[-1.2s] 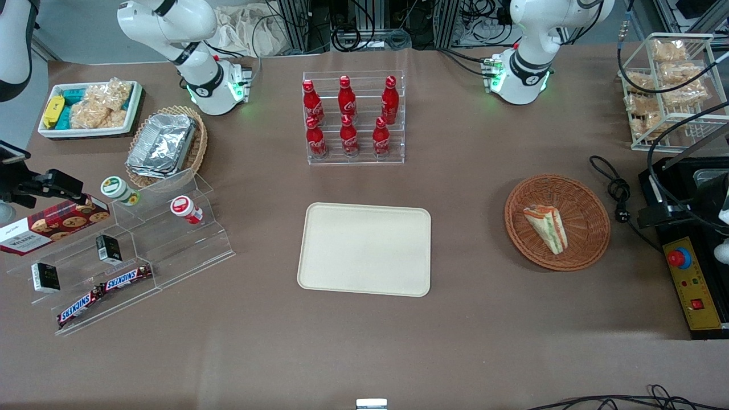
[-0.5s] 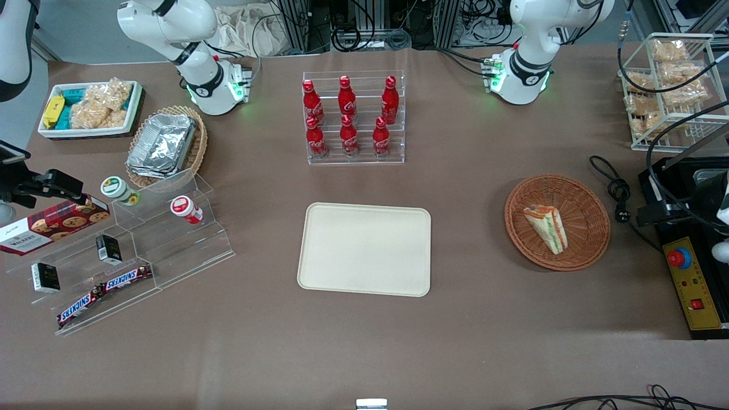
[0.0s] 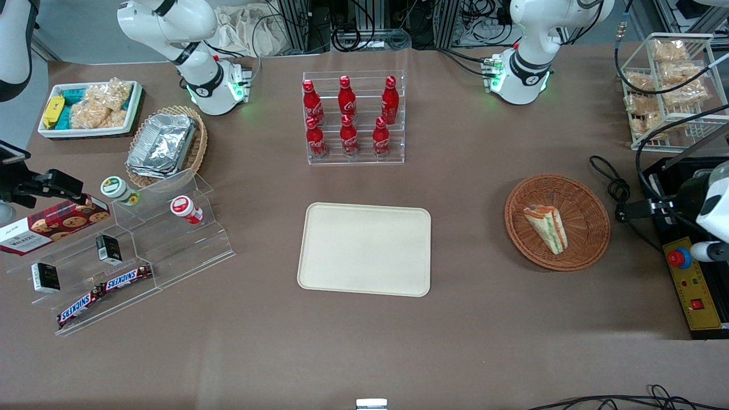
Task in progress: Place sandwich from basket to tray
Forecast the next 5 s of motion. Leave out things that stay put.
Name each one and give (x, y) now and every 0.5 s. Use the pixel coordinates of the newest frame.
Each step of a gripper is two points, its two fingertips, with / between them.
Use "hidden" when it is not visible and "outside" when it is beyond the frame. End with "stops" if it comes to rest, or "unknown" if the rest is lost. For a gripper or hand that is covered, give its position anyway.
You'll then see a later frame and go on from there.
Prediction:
wrapped triangular sandwich: (547, 228) (547, 228) (547, 228) (547, 228) (547, 228) (549, 227) (568, 229) (555, 236) (491, 245) hidden hidden
gripper: (628, 221)/(671, 216) (591, 240)/(627, 232) (561, 239)/(591, 228) (554, 239)/(582, 226) (538, 239)/(563, 225) (543, 234)/(557, 227) (567, 230)/(573, 226) (569, 233)/(575, 231) (489, 246)/(495, 245) (436, 245)/(442, 245) (408, 249)/(413, 249)

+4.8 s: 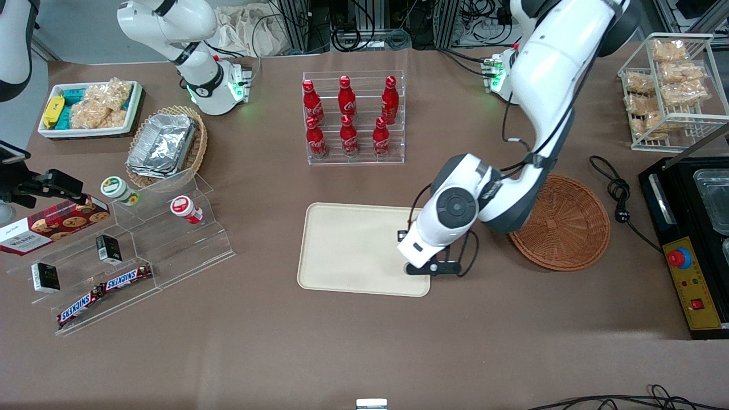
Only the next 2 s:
gripper: (415, 246)/(421, 246) (410, 251)/(415, 250) (403, 251)/(426, 250) (428, 254)/(461, 250) (501, 246)/(540, 241)

